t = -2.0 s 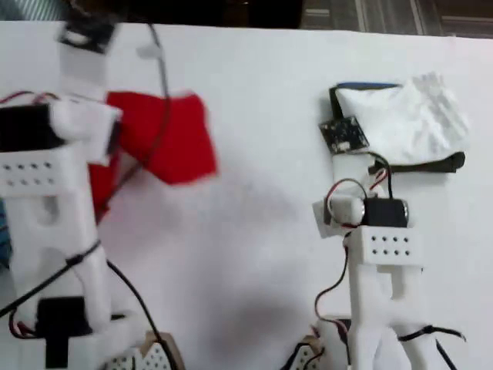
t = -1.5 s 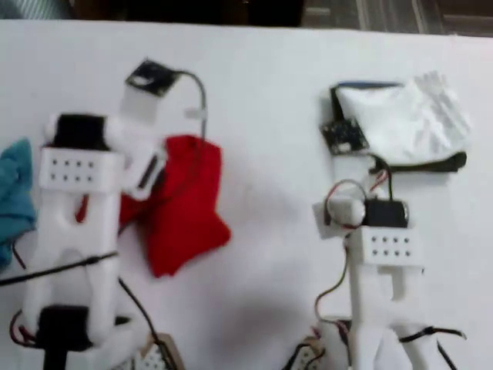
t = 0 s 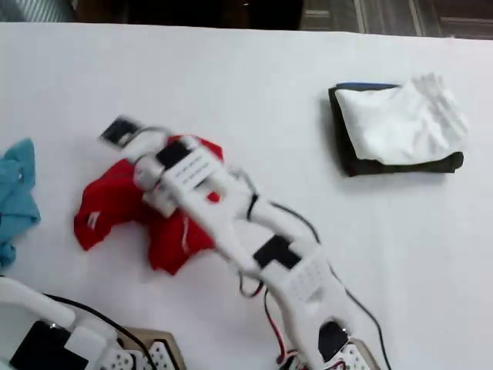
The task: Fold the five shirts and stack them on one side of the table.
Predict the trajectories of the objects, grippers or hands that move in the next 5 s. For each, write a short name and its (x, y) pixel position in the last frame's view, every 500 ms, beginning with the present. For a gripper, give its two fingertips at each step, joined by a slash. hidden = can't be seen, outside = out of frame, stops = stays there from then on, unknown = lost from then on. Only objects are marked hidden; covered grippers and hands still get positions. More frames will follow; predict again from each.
red shirt: (156, 202) (193, 182) (229, 163) (251, 150) (251, 150) (251, 150) (253, 150) (254, 150) (273, 170) (300, 160) (303, 159)
left gripper: outside outside outside outside outside outside outside (29, 211)/(9, 212) (146, 217)/(129, 199) (224, 236)/(211, 216) (236, 242)/(223, 224)
right gripper: (160, 199)/(169, 188) (162, 189)/(173, 176) (164, 179)/(176, 164) (159, 180)/(175, 162) (173, 176)/(182, 165) (196, 141)/(201, 138) (228, 108)/(234, 105) (259, 76)/(266, 72) (327, 100)/(333, 97) (381, 94)/(387, 93) (385, 92)/(391, 92)

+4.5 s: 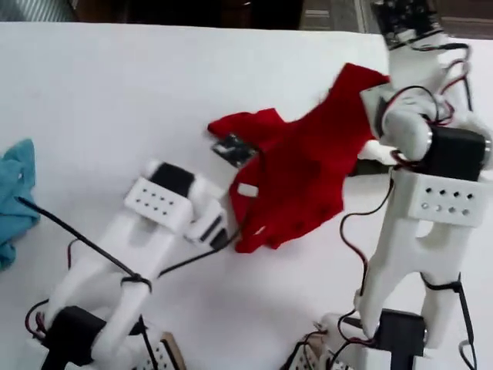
red shirt: (300, 160) (303, 159) (306, 158) (306, 158) (304, 158) (273, 165) (243, 172) (217, 180) (212, 195) (207, 210) (204, 219)
left gripper: (224, 236)/(211, 216) (236, 242)/(223, 224) (247, 249)/(235, 231) (245, 244)/(241, 239) (241, 243)/(238, 238) (186, 218)/(183, 213) (131, 193)/(127, 189) (87, 177)/(83, 172) (88, 195)/(85, 191) (89, 213)/(86, 209) (89, 224)/(86, 219)
right gripper: (381, 94)/(387, 93) (385, 92)/(391, 92) (390, 91)/(396, 90) (390, 91)/(396, 90) (387, 90)/(394, 89) (346, 96)/(353, 94) (305, 101)/(312, 99) (271, 114)/(278, 111) (260, 158)/(271, 151) (249, 202)/(265, 191) (248, 227)/(266, 215)

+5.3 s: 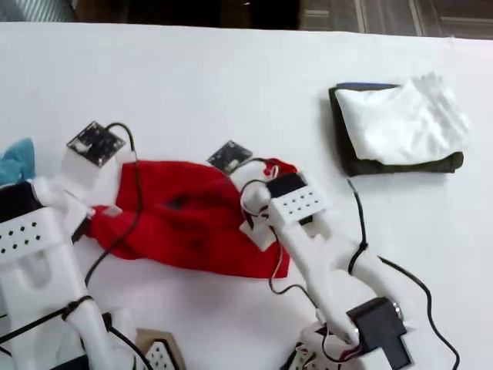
red shirt: (204, 219) (204, 219) (204, 208) (209, 187) (213, 154) (219, 138) (196, 182) (162, 244) (162, 246) (162, 246) (174, 231)
left gripper: (89, 223)/(86, 218) (89, 220)/(85, 216) (89, 220)/(85, 216) (87, 193)/(83, 189) (71, 151)/(66, 148) (54, 136)/(49, 133) (55, 164)/(49, 161) (69, 206)/(64, 203) (75, 212)/(70, 209) stops
right gripper: (256, 226)/(273, 215) (262, 234)/(267, 230) (269, 200)/(274, 197) (289, 133)/(295, 130) (301, 61)/(307, 59) (327, 23)/(334, 21) (373, 35)/(381, 32) (347, 103)/(360, 97) (235, 182)/(254, 169) (212, 214)/(227, 202) (232, 189)/(242, 182)

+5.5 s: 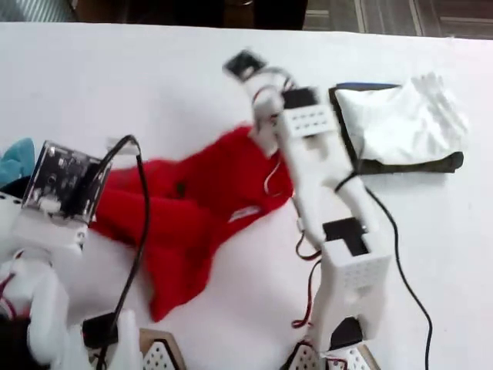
red shirt: (194, 206) (206, 185) (210, 181) (210, 181) (210, 181) (212, 180) (215, 172) (215, 162) stops
left gripper: (78, 204)/(72, 201) (84, 197)/(79, 194) (88, 203)/(83, 200) (88, 202)/(83, 199) (88, 202)/(83, 199) (88, 202)/(83, 199) (91, 206)/(86, 203) (99, 218)/(95, 215) (110, 231)/(106, 228) (118, 228)/(113, 225) (118, 228)/(113, 225)
right gripper: (263, 137)/(268, 134) (284, 108)/(292, 105) (288, 99)/(308, 94) (243, 140)/(261, 132) (214, 187)/(229, 178) (214, 209)/(224, 202) (243, 179)/(248, 176) (256, 146)/(262, 143) (261, 146)/(269, 142) (268, 173)/(284, 166) (270, 190)/(287, 183)

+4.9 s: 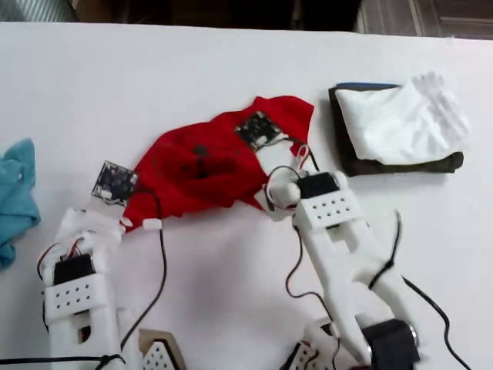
left gripper: (118, 228)/(113, 225) (118, 228)/(113, 225) (118, 228)/(113, 225) (118, 228)/(113, 225) (119, 228)/(115, 225) (119, 228)/(115, 225) (119, 228)/(115, 225) (119, 228)/(115, 225) (119, 228)/(115, 225) (117, 224)/(112, 221) (100, 199)/(95, 196)
right gripper: (269, 200)/(287, 192) (275, 153)/(290, 147) (281, 158)/(297, 153) (264, 189)/(281, 182) (257, 198)/(274, 190) (258, 194)/(274, 186) (259, 192)/(274, 185) (262, 192)/(273, 187) (268, 186)/(273, 182) (277, 165)/(282, 162) (294, 132)/(299, 129)

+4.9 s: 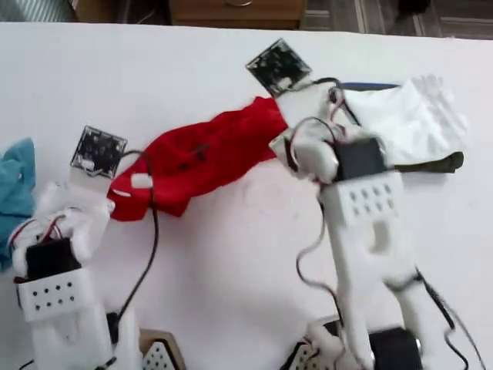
red shirt: (213, 153) (213, 153) (234, 213) (246, 256) (253, 266) (253, 264) (251, 265) (231, 200) (219, 166) (223, 176) (226, 180)
left gripper: (106, 207)/(101, 203) (79, 171)/(73, 168) (36, 171)/(30, 170) (10, 180)/(3, 180) (9, 181)/(2, 181) (7, 185)/(1, 185) (6, 186)/(0, 186) (51, 125)/(45, 123) (95, 84)/(90, 81) (121, 107)/(117, 104) (126, 116)/(121, 113)
right gripper: (288, 141)/(293, 138) (316, 97)/(323, 94) (396, 157)/(405, 156) (462, 237)/(472, 237) (485, 279)/(491, 277) (480, 274)/(490, 272) (480, 274)/(490, 272) (379, 107)/(389, 104) (320, 28)/(327, 25) (296, 81)/(303, 78) (296, 100)/(312, 95)

